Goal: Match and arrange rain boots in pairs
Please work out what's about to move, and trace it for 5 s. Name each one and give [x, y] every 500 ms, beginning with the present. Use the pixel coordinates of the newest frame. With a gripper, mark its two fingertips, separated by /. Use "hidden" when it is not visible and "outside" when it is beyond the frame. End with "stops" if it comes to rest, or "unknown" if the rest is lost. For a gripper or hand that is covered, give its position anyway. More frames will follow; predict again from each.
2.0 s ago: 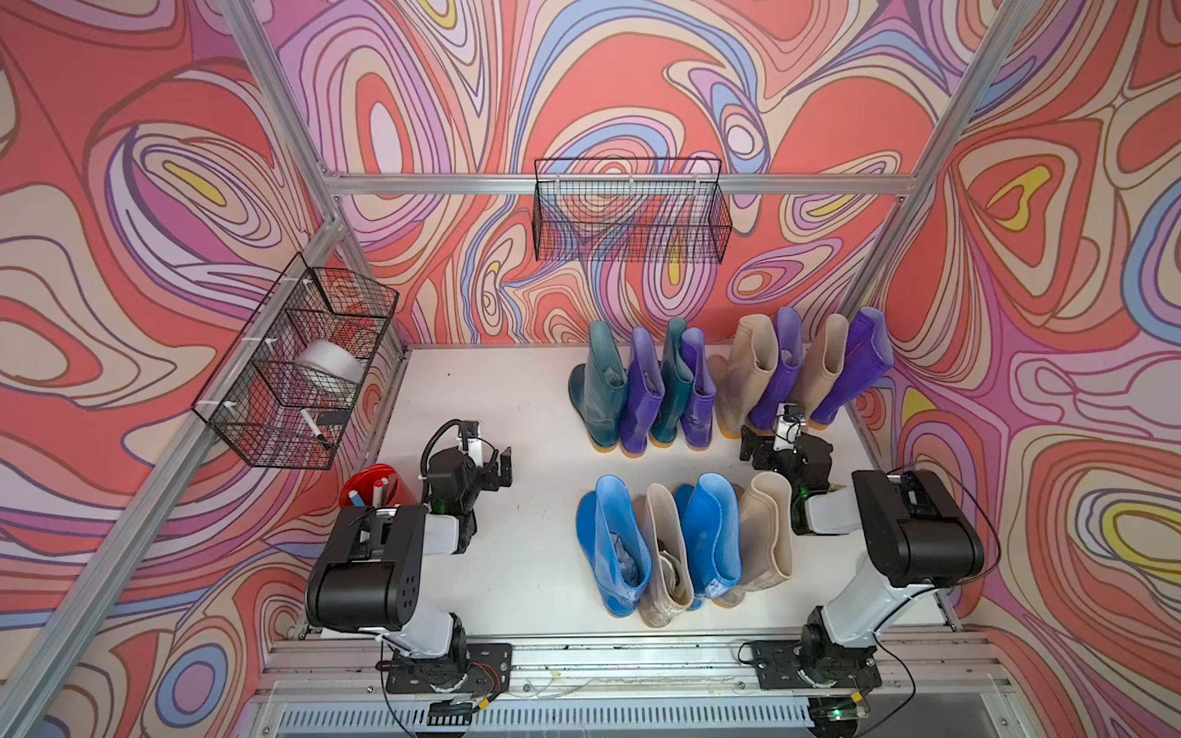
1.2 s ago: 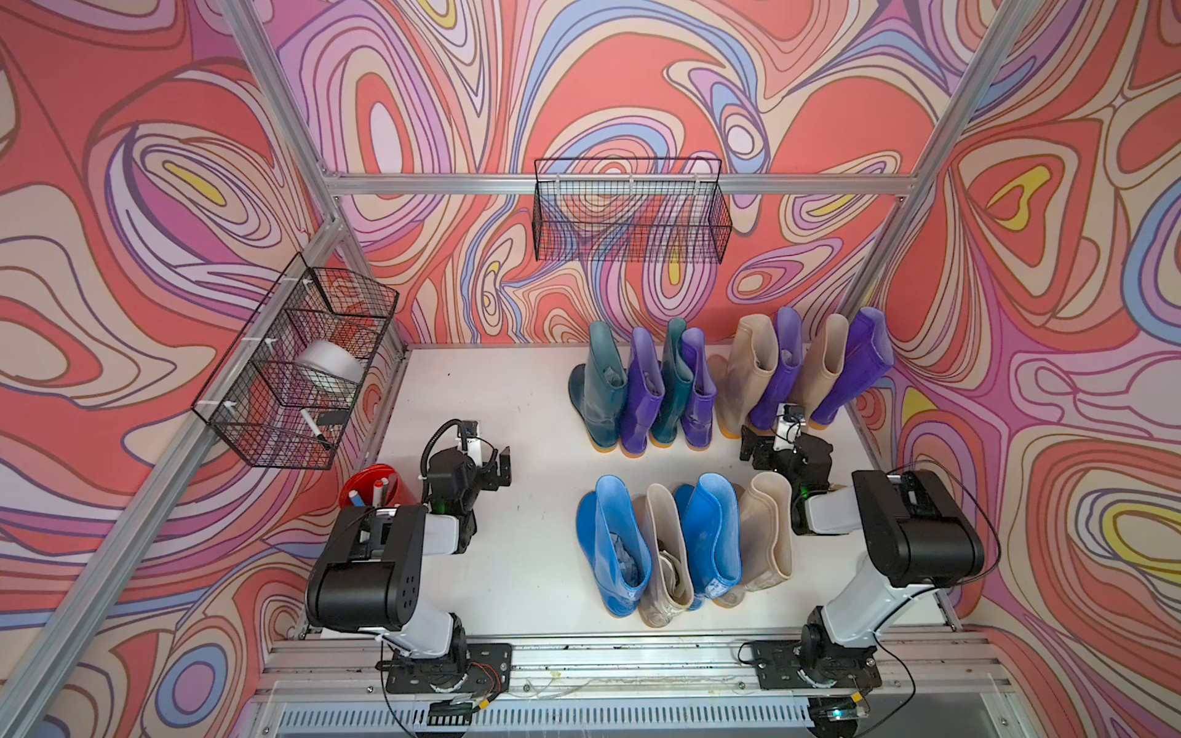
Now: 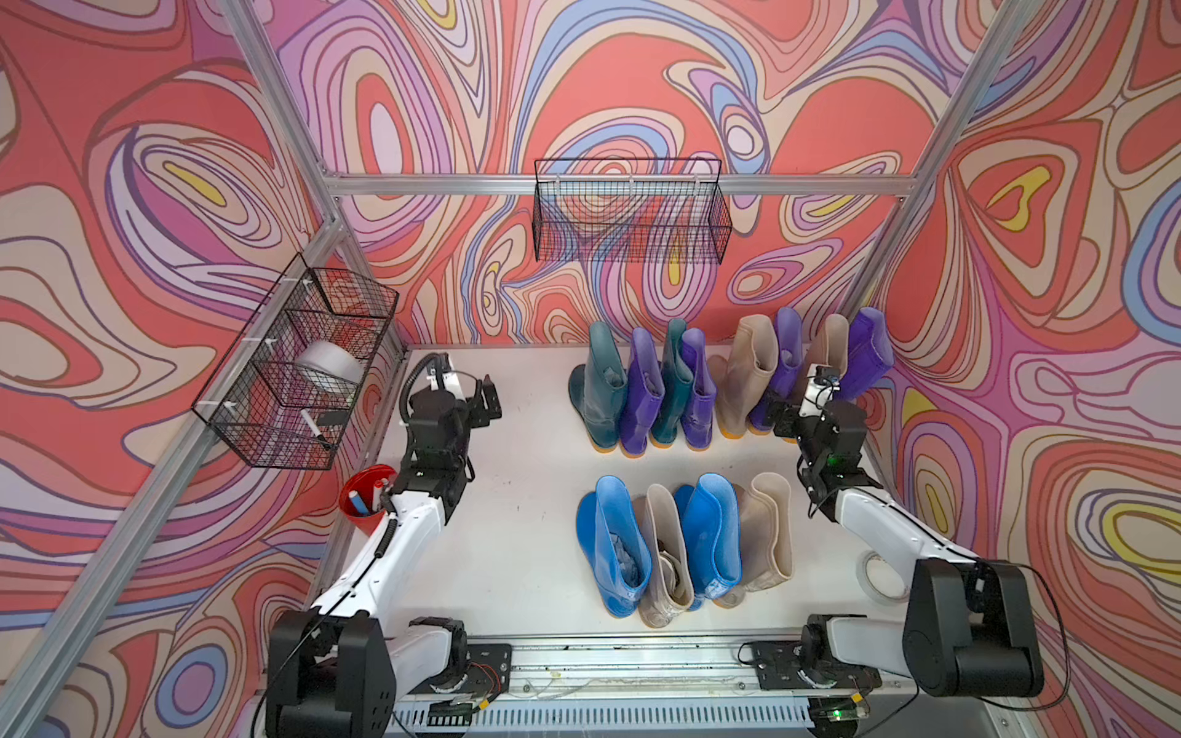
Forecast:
teal rain boot: [598, 386] [598, 386] [598, 386] [598, 386] [598, 386] [581, 380] [557, 375] [512, 366] [482, 357] [458, 363] [444, 371]
robot's left gripper: [439, 388]/[489, 382] [546, 361]/[596, 368] [595, 376]/[641, 386] [593, 382]/[634, 388] [600, 383]/[621, 386] [598, 373]/[600, 373] [538, 360]/[539, 360] [480, 350]/[481, 350] [447, 340]/[449, 340] [425, 354]/[426, 354] [415, 358]/[416, 358]
robot's right gripper: [768, 391]/[812, 395] [776, 389]/[816, 400] [777, 405]/[815, 418] [774, 411]/[813, 424] stops

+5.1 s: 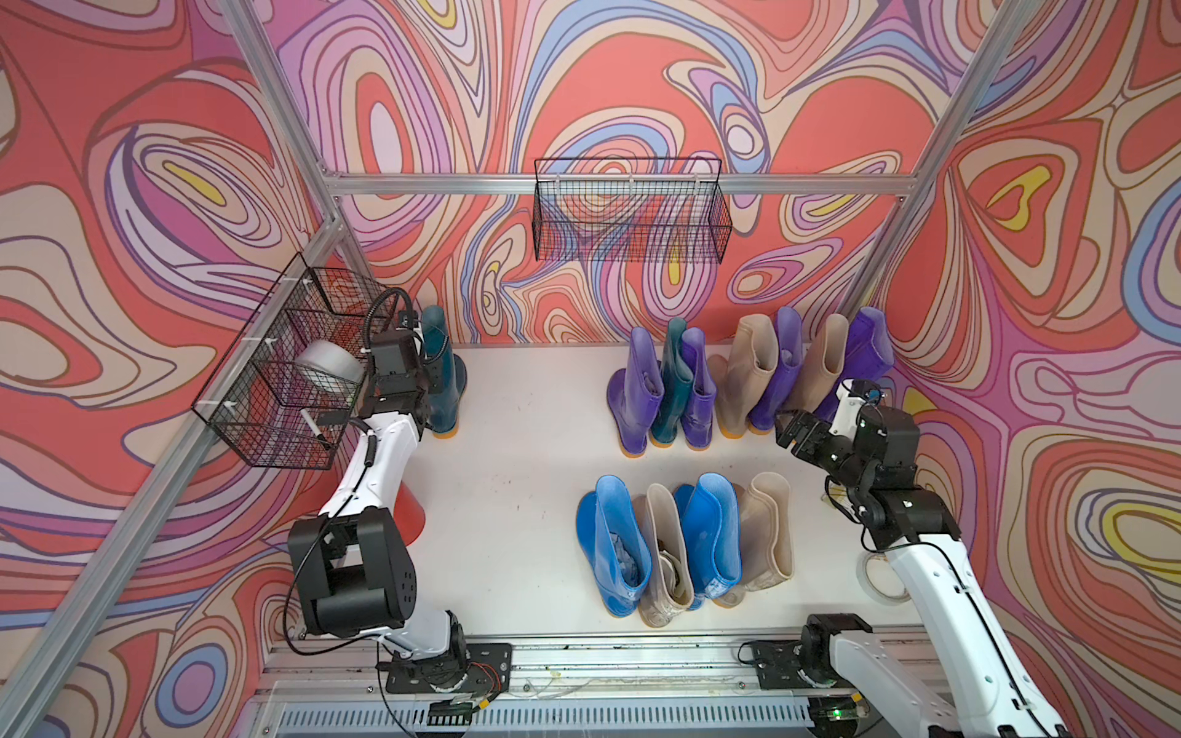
robot's left gripper: [415, 360]/[417, 360] [403, 360]/[424, 360] [386, 347]/[426, 347] [390, 348]/[433, 345] [465, 364]/[502, 362] [500, 388]/[536, 387] [504, 396]/[539, 396] stops
robot's right gripper: [776, 413]/[812, 430] [775, 415]/[812, 432] [774, 415]/[811, 432] [768, 412]/[802, 426] [719, 358]/[748, 364] [671, 353]/[698, 354] [664, 359]/[686, 359] [661, 364]/[682, 364] [666, 367]/[681, 366] [671, 364]/[674, 364] [673, 357]/[675, 357]

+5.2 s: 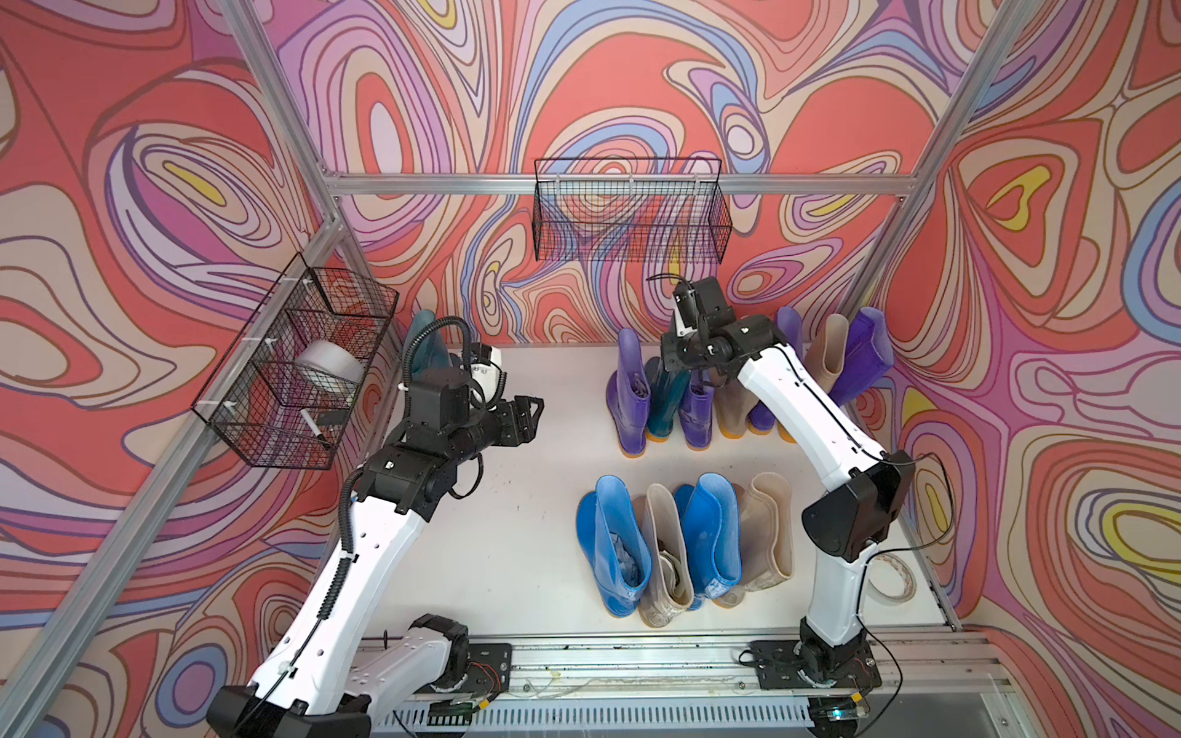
teal rain boot: [670, 378] [670, 330] [679, 286] [688, 315] [633, 308] [598, 319] [589, 323] [572, 350] [576, 365] [570, 382] [536, 373]
robot's left gripper: [508, 404]/[543, 404] [509, 404]/[544, 404] [511, 404]/[545, 404] [512, 406]/[546, 405] [501, 396]/[539, 401] [537, 367]/[573, 378] [553, 338]/[593, 360] [555, 328]/[592, 350] [572, 343]/[577, 346] [563, 348]/[565, 349] [528, 358]/[530, 359]
robot's right gripper: [673, 352]/[676, 352] [682, 312]/[685, 312] [702, 265]/[705, 265] [698, 255]/[700, 254] [653, 253]/[655, 252] [604, 267]/[606, 267] [590, 273]/[591, 273] [572, 300]/[574, 300] [572, 312]/[574, 312] [570, 302]/[584, 303] [649, 295]/[667, 294]

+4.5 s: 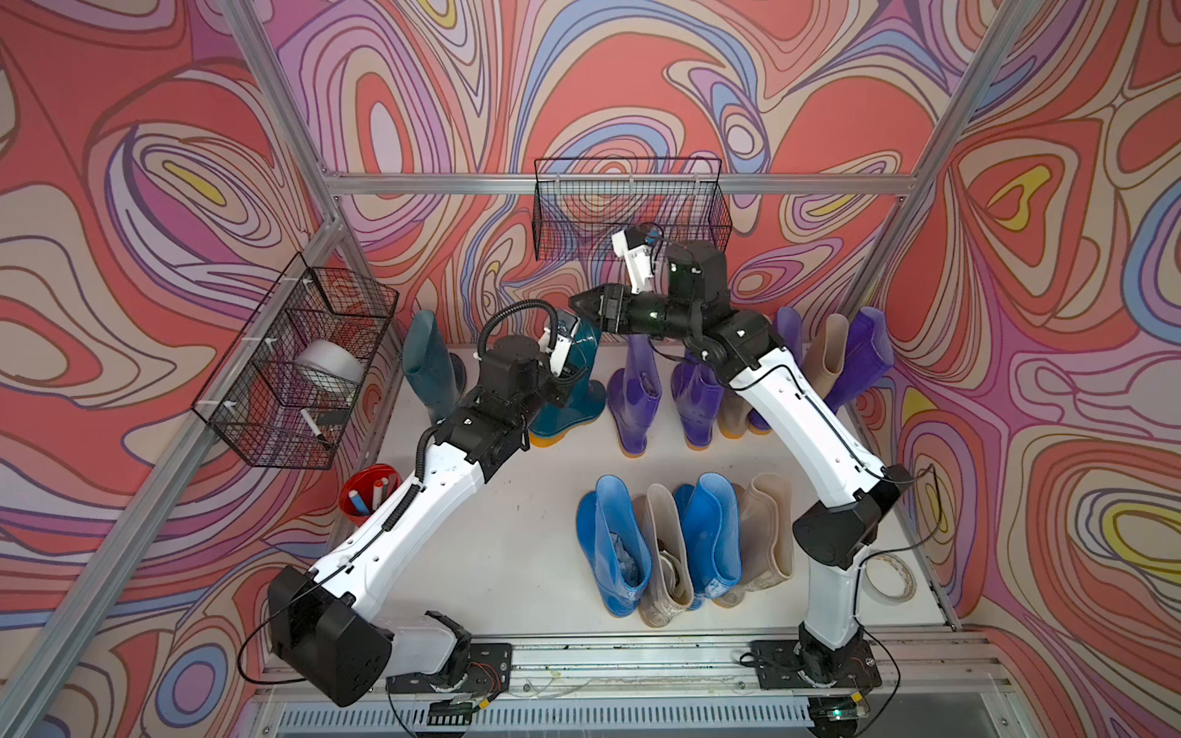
teal rain boot: [570, 382] [536, 373] [503, 363] [483, 363] [478, 369] [474, 370] [478, 367] [475, 371] [465, 376] stops
robot's left gripper: [563, 348]/[565, 349] [528, 358]/[530, 359] [489, 350]/[491, 350] [475, 340]/[477, 340] [452, 362]/[479, 356] [452, 355]/[490, 349] [467, 341]/[485, 339] [463, 355]/[465, 355] [443, 365]/[445, 365] [440, 365]/[442, 364] [433, 350]/[457, 345]
robot's right gripper: [570, 302]/[584, 303] [649, 295]/[667, 294] [671, 338]/[690, 337] [676, 358]/[696, 357] [679, 370]/[698, 369] [682, 371]/[702, 371] [683, 372]/[704, 372] stops

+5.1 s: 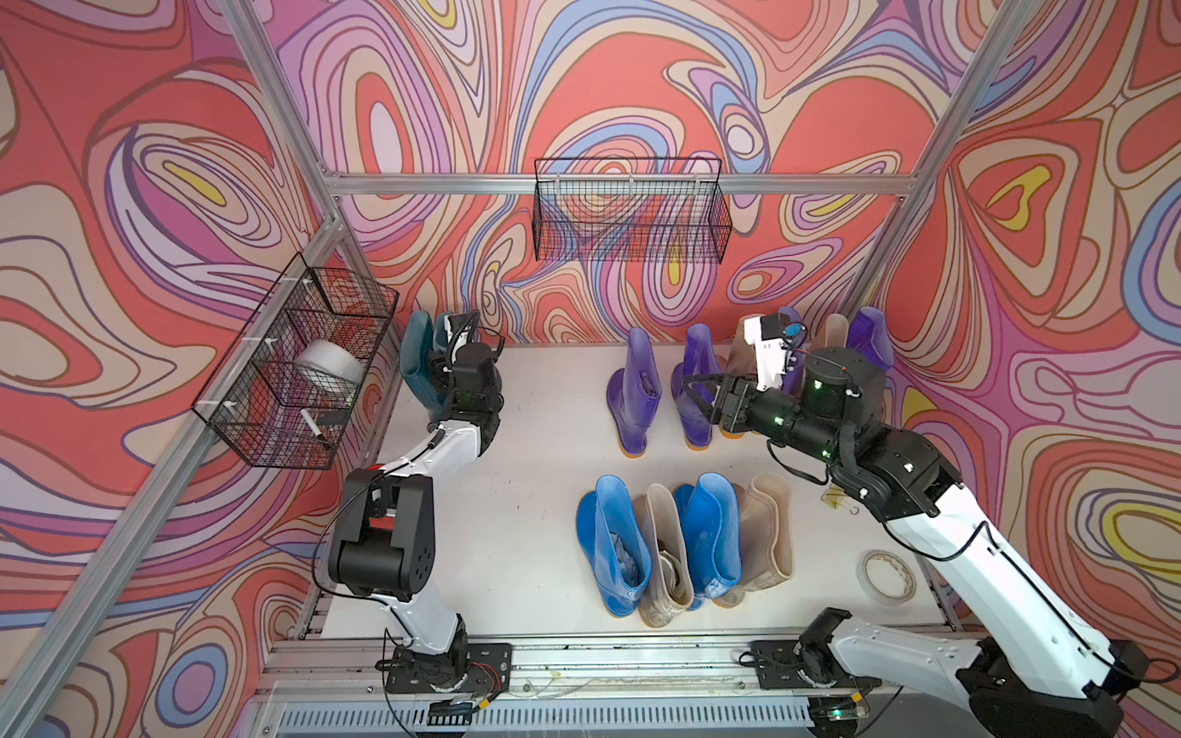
purple rain boot: [635, 393] [635, 393] [635, 393] [635, 393] [635, 393] [635, 393] [635, 393] [628, 391] [589, 385] [558, 380] [545, 377]
robot's left gripper: [430, 350]/[459, 344] [418, 343]/[461, 336] [430, 327]/[474, 323] [518, 327]/[558, 328] [596, 344]/[636, 349] [623, 362]/[662, 369] [634, 368]/[663, 373] [643, 366]/[643, 366] [594, 348]/[595, 348] [547, 345]/[549, 346] [523, 345]/[525, 345]
robot's right gripper: [684, 380]/[705, 381] [684, 380]/[705, 381] [682, 379]/[705, 380] [707, 379]/[741, 382] [744, 397]/[778, 403] [740, 402]/[774, 408] [740, 402]/[774, 408] [741, 404]/[775, 410] [738, 401]/[772, 408] stops

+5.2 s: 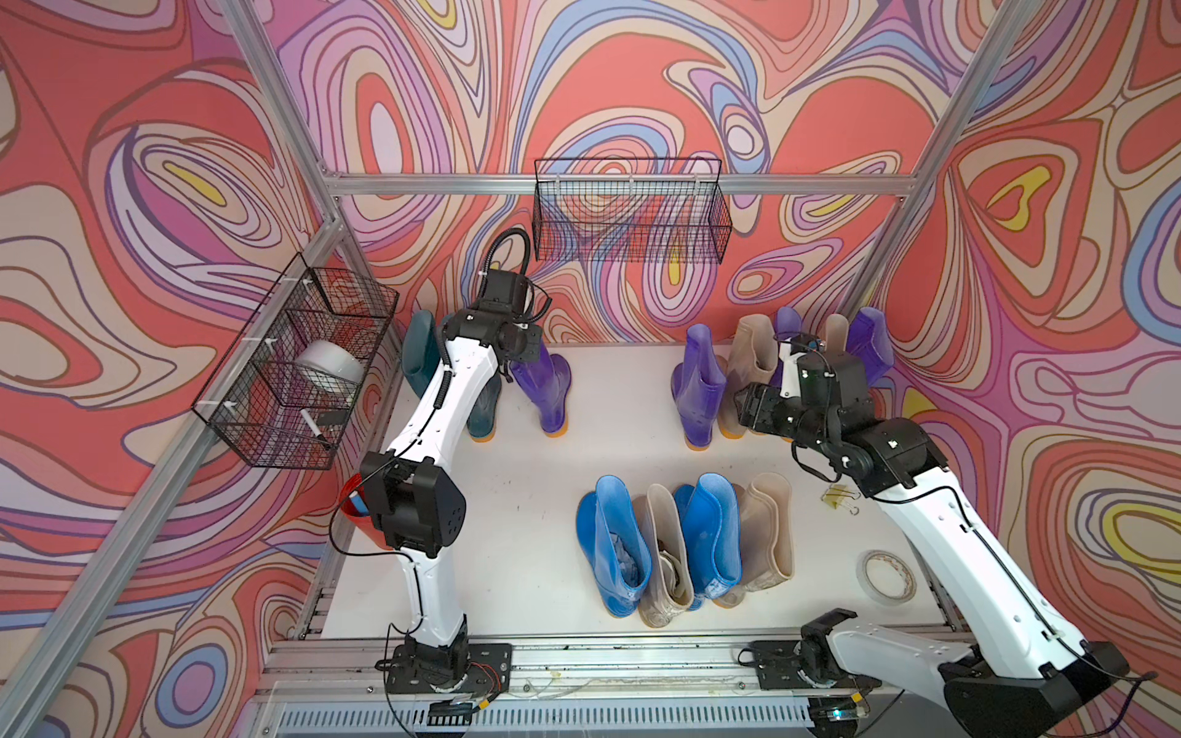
purple rain boot: [697, 387] [697, 387] [697, 387] [697, 387] [697, 387] [697, 387] [697, 387] [697, 387] [696, 387] [653, 384] [633, 378]
robot's left gripper: [521, 344]/[522, 344] [521, 343]/[523, 343] [518, 341]/[519, 342] [520, 342]/[521, 342] [514, 342]/[537, 346] [507, 327]/[540, 332] [490, 325]/[528, 328] [509, 361]/[545, 362] [530, 374]/[565, 377] [569, 365]/[601, 371] [611, 365]/[640, 376]
robot's right gripper: [736, 395]/[769, 402] [734, 396]/[768, 403] [734, 396]/[768, 403] [734, 396]/[768, 403] [731, 384]/[765, 391] [704, 347]/[744, 348] [684, 354]/[722, 352] [682, 349]/[712, 346] [694, 354]/[695, 354] [666, 348]/[667, 348] [633, 339]/[634, 339]

